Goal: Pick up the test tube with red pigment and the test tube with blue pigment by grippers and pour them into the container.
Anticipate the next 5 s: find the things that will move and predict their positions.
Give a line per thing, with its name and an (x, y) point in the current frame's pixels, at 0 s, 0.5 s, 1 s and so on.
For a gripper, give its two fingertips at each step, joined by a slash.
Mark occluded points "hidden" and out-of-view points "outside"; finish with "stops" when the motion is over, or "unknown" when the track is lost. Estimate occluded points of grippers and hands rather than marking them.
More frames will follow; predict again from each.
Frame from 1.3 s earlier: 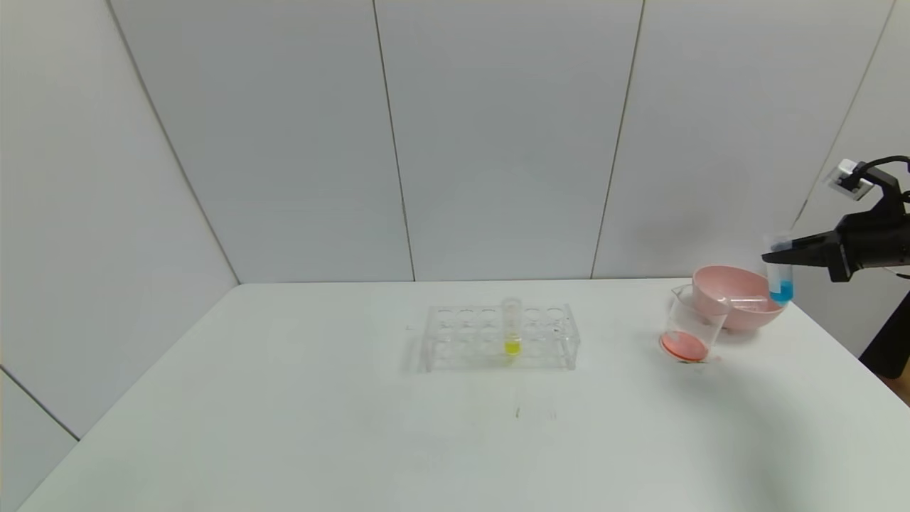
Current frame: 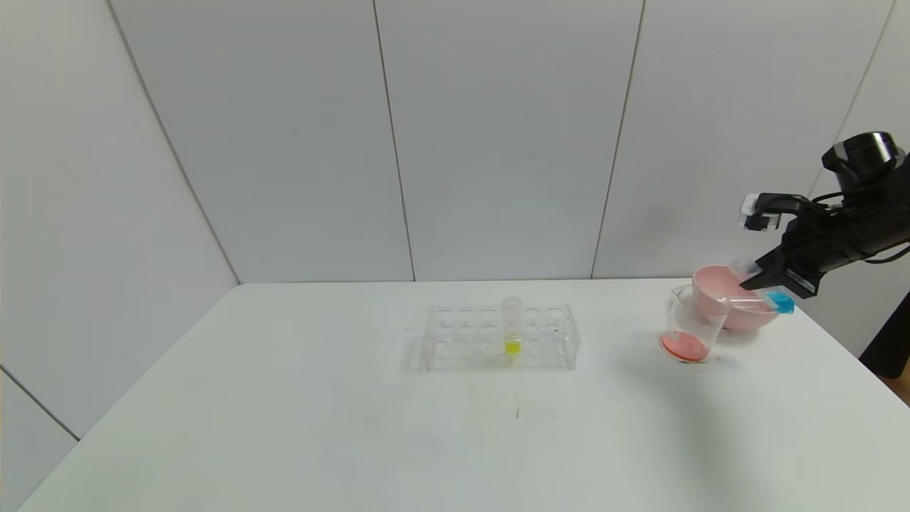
test tube with blue pigment: (762, 287) (763, 290) (764, 294) (767, 297) (768, 297) (770, 291) (770, 283) (773, 276) stops
robot's right gripper: (745, 284)/(749, 272) (733, 290)/(736, 278) (742, 301)/(744, 288) (748, 300)/(749, 286) (750, 302)/(750, 287) (750, 299)/(749, 284) (746, 289)/(744, 274) (750, 283)/(747, 268) (751, 280)/(747, 264) (753, 274)/(749, 258) (755, 270)/(752, 254)

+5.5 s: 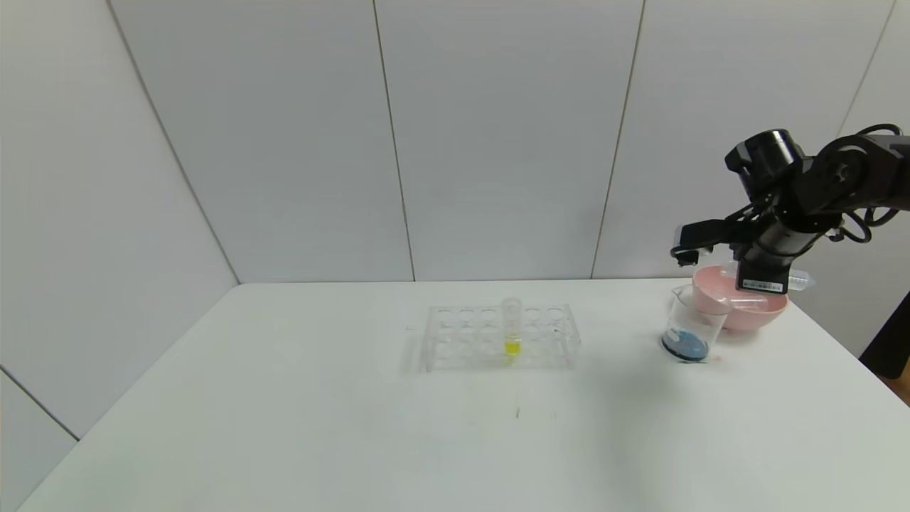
test tube with blue pigment: (769, 274) (749, 268) (729, 261) (723, 250) (745, 233) (767, 216) (768, 224) (751, 253) (739, 282) (729, 299) (729, 299)
robot's right gripper: (746, 279)/(747, 264) (719, 292)/(724, 280) (720, 261)/(731, 255) (709, 224)/(722, 221) (735, 203)/(749, 205) (764, 199)/(779, 200) (768, 204)/(783, 205) (747, 237)/(761, 237) (741, 249)/(766, 248) (715, 239)/(757, 237) (658, 227)/(707, 224)

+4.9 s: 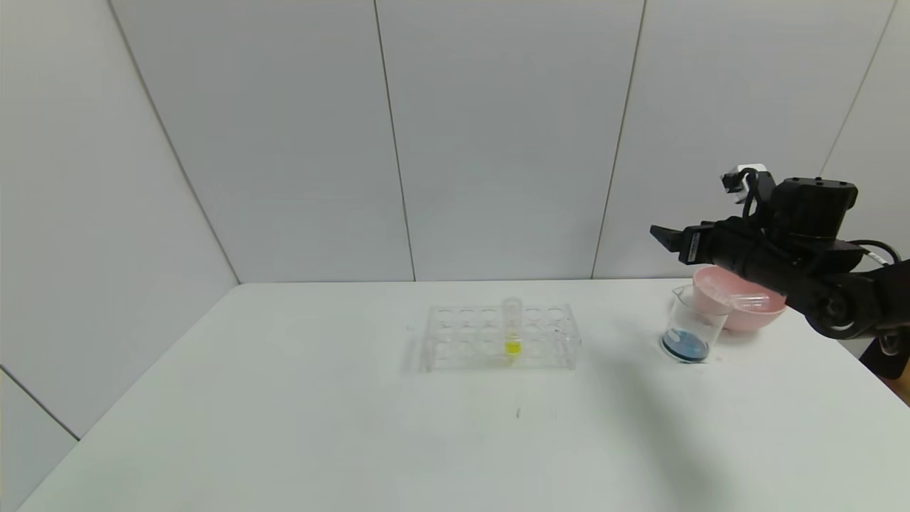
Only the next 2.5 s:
robot's right gripper: (661, 228)/(709, 226) (702, 196)/(763, 192) (855, 183)/outside outside stops

